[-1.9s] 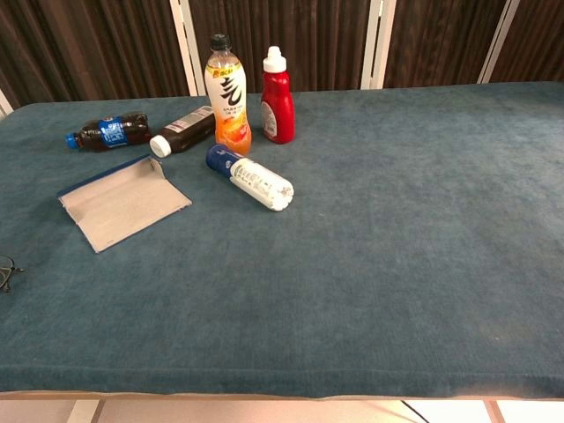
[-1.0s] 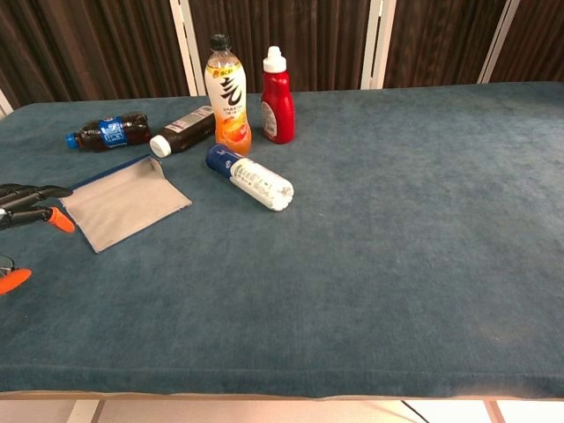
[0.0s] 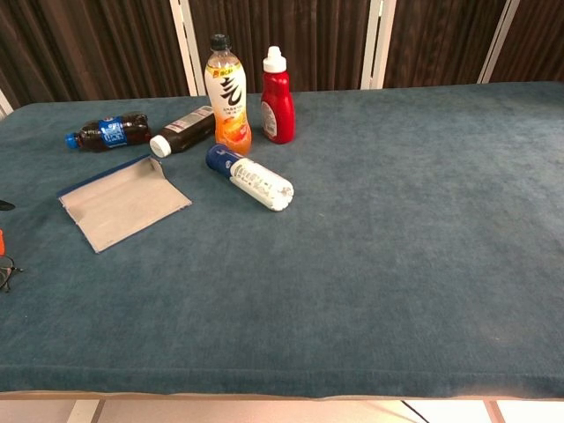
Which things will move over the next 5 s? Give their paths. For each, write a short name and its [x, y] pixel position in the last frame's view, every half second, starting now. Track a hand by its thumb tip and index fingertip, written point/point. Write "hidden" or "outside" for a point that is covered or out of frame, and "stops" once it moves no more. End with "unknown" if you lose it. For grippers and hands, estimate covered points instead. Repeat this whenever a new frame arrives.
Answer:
wire-rimmed eyeglasses: [2, 274] [0, 268] [13, 219] [125, 196] [144, 181] [112, 184] stops
left robot hand: [0, 271]/[2, 252] [0, 267]/[0, 258] [7, 211]/[18, 211] [116, 189]/[124, 191] [136, 175]/[140, 177] [106, 177]/[108, 179] [123, 175]/[129, 144] [137, 191]/[146, 139] [142, 223]/[153, 177] [146, 235]/[155, 200] [137, 233]/[144, 204]

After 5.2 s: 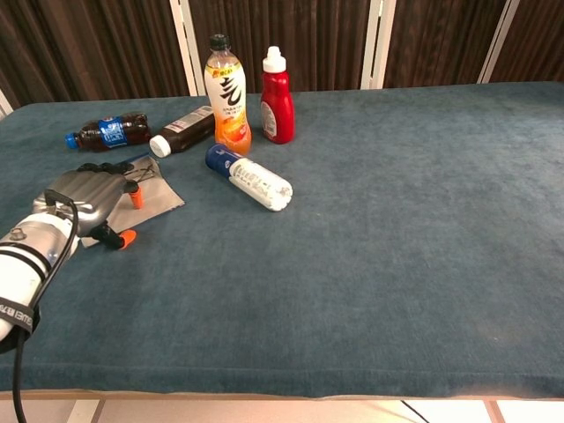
wire-rimmed eyeglasses: [112, 184] [109, 177] [107, 171] [105, 169] [105, 167] hidden hidden hidden hidden hidden hidden
blue folding glasses case: [118, 198] [109, 186] [105, 177] [104, 173] [103, 173] [107, 178] [117, 189] [101, 201] stops
left robot hand: [134, 233]/[139, 206] [113, 216]/[122, 200] [105, 202]/[109, 190] [98, 194]/[103, 187] [96, 189]/[99, 183] [100, 179]/[104, 173] [100, 175]/[105, 171] [78, 177]/[83, 173] [91, 174]/[94, 172] [97, 174]/[100, 172] [100, 168]/[104, 117]

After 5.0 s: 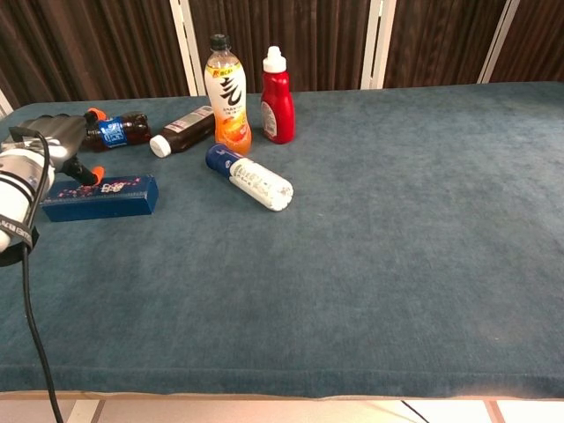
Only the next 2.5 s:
left robot hand: [100, 168]/[104, 117] [115, 170]/[124, 130] [106, 196]/[119, 151] [100, 204]/[112, 176] [109, 189]/[123, 131] outside

